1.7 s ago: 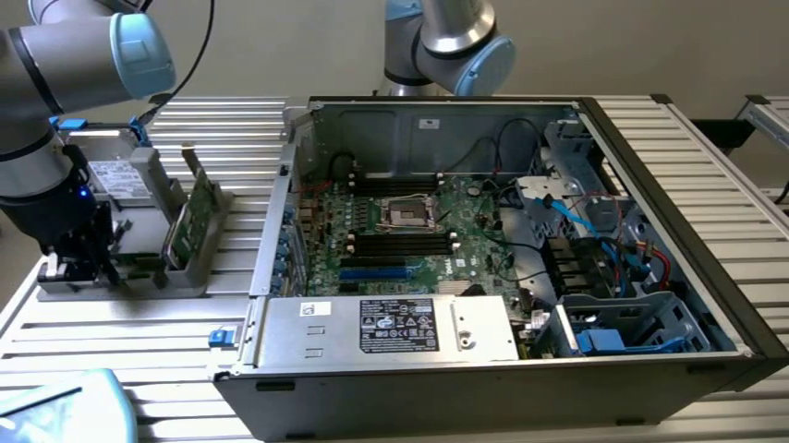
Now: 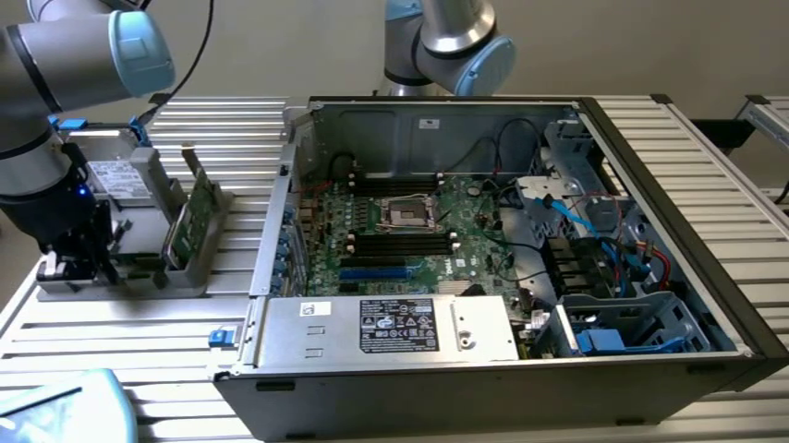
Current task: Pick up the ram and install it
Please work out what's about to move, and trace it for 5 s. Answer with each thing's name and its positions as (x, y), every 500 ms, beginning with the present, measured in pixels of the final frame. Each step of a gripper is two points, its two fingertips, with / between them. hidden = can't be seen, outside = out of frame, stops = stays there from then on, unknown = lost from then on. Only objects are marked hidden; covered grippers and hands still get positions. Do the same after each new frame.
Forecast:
green RAM stick: (101, 276) (98, 272) (95, 267) (93, 261) (93, 252) (93, 243) (93, 234) (94, 225) (100, 216) (106, 208) (115, 201)
gripper: (108, 279)/(107, 281) (106, 277)/(105, 279) (102, 271)/(101, 273) (93, 260)/(92, 263) (92, 252)/(90, 254) (99, 245)/(97, 247) (104, 236)/(103, 239) (107, 226)/(105, 228) (113, 217)/(112, 219) (120, 209)/(119, 211) (128, 201)/(127, 204)

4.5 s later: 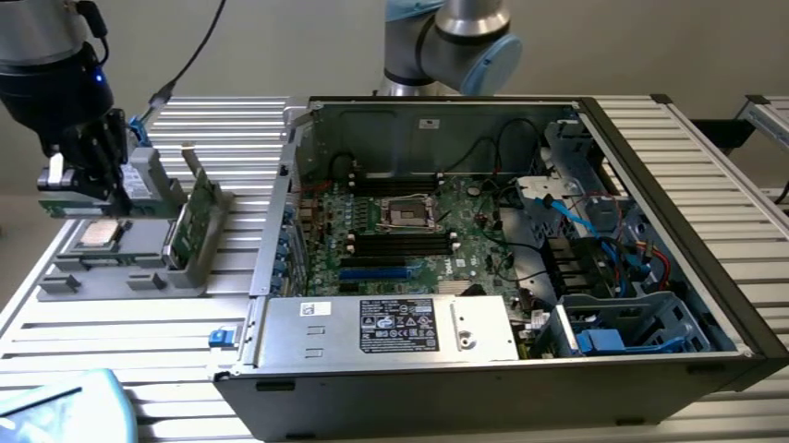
green RAM stick: (106, 208) (115, 201) (124, 195) (134, 190) (145, 185) (155, 180) (169, 174) (183, 168) (200, 165) (220, 163) (239, 161)
gripper: (120, 209)/(119, 211) (128, 201)/(127, 204) (137, 195)/(136, 197) (148, 190)/(147, 192) (158, 185)/(157, 188) (170, 180)/(169, 182) (181, 174)/(181, 176) (195, 168)/(194, 170) (215, 164)/(215, 166) (233, 161)/(233, 164) (252, 161)/(252, 164)

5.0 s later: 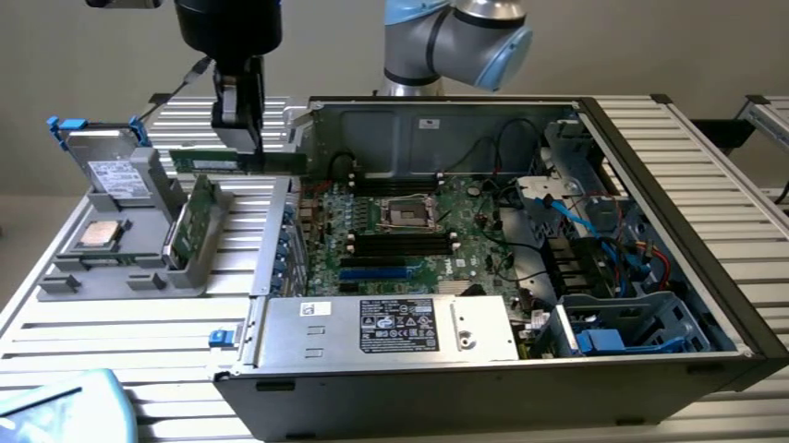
green RAM stick: (239, 161) (260, 161) (281, 160) (301, 158) (328, 156) (347, 154) (371, 152) (394, 151) (412, 152) (414, 158) (414, 163)
gripper: (252, 161)/(252, 164) (273, 161)/(272, 163) (295, 159)/(295, 161) (317, 157)/(317, 159) (339, 154)/(340, 157) (361, 152)/(361, 155) (383, 150)/(383, 153) (404, 149)/(404, 151) (422, 150)/(423, 152) (425, 155)/(425, 157) (424, 160)/(425, 163)

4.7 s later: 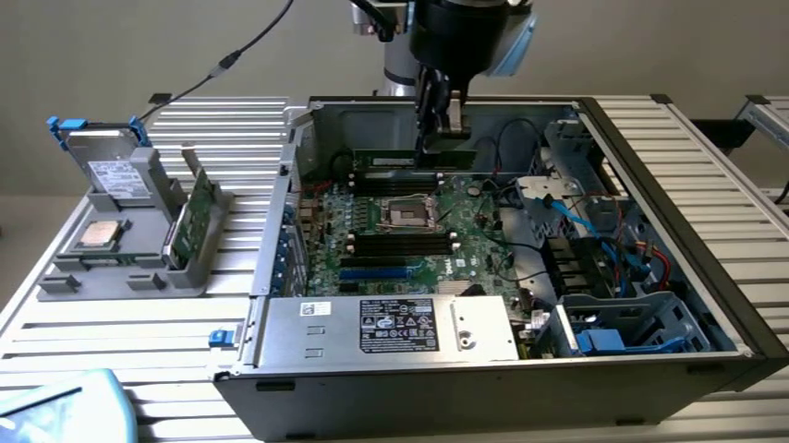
green RAM stick: (414, 160) (414, 166) (414, 171) (413, 177) (413, 182) (413, 187) (413, 193) (413, 199) (412, 204) (411, 209) (411, 214)
gripper: (425, 157)/(425, 159) (424, 163)/(424, 165) (423, 169)/(424, 171) (422, 174)/(423, 176) (422, 180)/(423, 182) (422, 185)/(423, 187) (422, 191)/(422, 193) (421, 196)/(422, 198) (420, 201)/(421, 204) (420, 206)/(420, 209) (419, 211)/(420, 214)

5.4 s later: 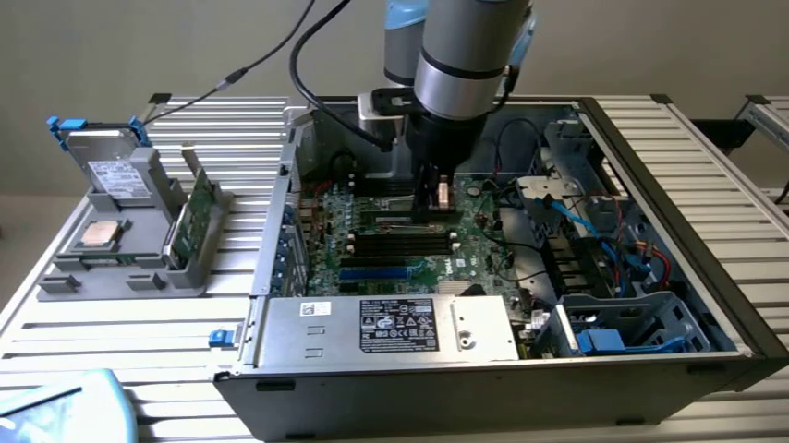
green RAM stick: (411, 218) (411, 221) (410, 224) (406, 226) (404, 229) (404, 231) stops
gripper: (419, 215)/(419, 217) (418, 219)/(419, 221) (418, 222)/(418, 224) (414, 223)/(414, 226) (412, 224)/(413, 226) (412, 227)/(412, 229) (412, 230)/(412, 232) stops

